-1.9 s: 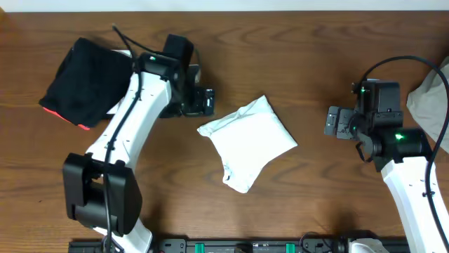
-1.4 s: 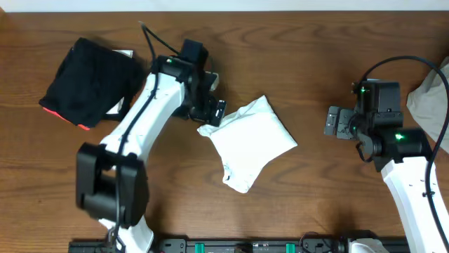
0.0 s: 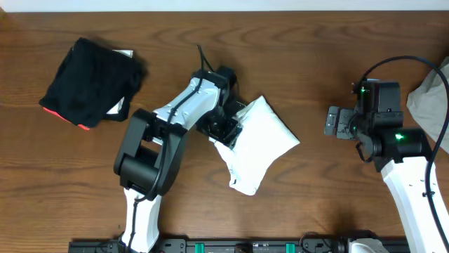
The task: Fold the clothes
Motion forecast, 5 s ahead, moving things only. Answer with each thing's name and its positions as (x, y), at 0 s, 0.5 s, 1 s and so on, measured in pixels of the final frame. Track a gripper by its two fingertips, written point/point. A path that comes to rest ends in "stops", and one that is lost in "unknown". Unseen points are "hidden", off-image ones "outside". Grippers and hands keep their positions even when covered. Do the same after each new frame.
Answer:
folded white garment: (254, 143) (252, 139) (229, 125) (191, 103) (150, 85) (123, 76) (102, 69) (98, 72) (94, 75) stops
robot's left gripper: (217, 138)/(233, 147) (225, 143)/(227, 143) (213, 117)/(214, 117) (171, 98)/(173, 99) (137, 82)/(139, 83) (104, 73)/(105, 73) (75, 66)/(77, 66) (67, 72)/(73, 71) (23, 87)/(52, 74) (66, 46)/(70, 43) (80, 61)/(81, 60)

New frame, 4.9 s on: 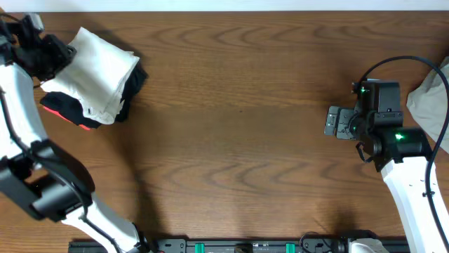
robot's left gripper: (75, 55)/(77, 53) (79, 67)/(79, 66) (88, 49)/(88, 49) (120, 75)/(121, 75) (126, 91)/(126, 90) (87, 52)/(87, 52) (64, 82)/(65, 82) (65, 77)/(65, 76) (64, 41)/(67, 37) (67, 57)/(82, 31) (67, 57)/(82, 31)

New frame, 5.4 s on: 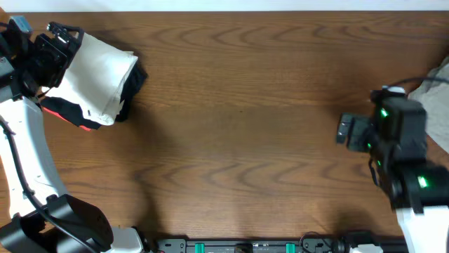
robot's left gripper: (67, 57)/(82, 31) (67, 57)/(82, 31) (67, 57)/(82, 31) (67, 57)/(82, 31) (67, 57)/(82, 31) (67, 57)/(82, 31) (67, 57)/(82, 31) (67, 57)/(82, 31) (67, 57)/(82, 31) (67, 57)/(82, 31) (94, 46)/(123, 31)
robot's right gripper: (342, 116)/(385, 122) (380, 146)/(432, 154) (386, 162)/(438, 170) (371, 154)/(417, 160) (358, 131)/(398, 136) (347, 131)/(382, 139) (341, 136)/(376, 144) stops

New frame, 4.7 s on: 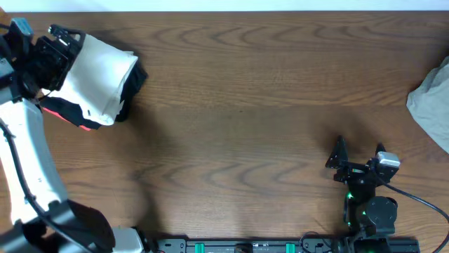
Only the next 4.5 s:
robot's left gripper: (69, 61)/(84, 34) (116, 72)/(156, 70) (118, 134)/(157, 132) (129, 133)/(163, 131) (130, 139)/(164, 138) stops

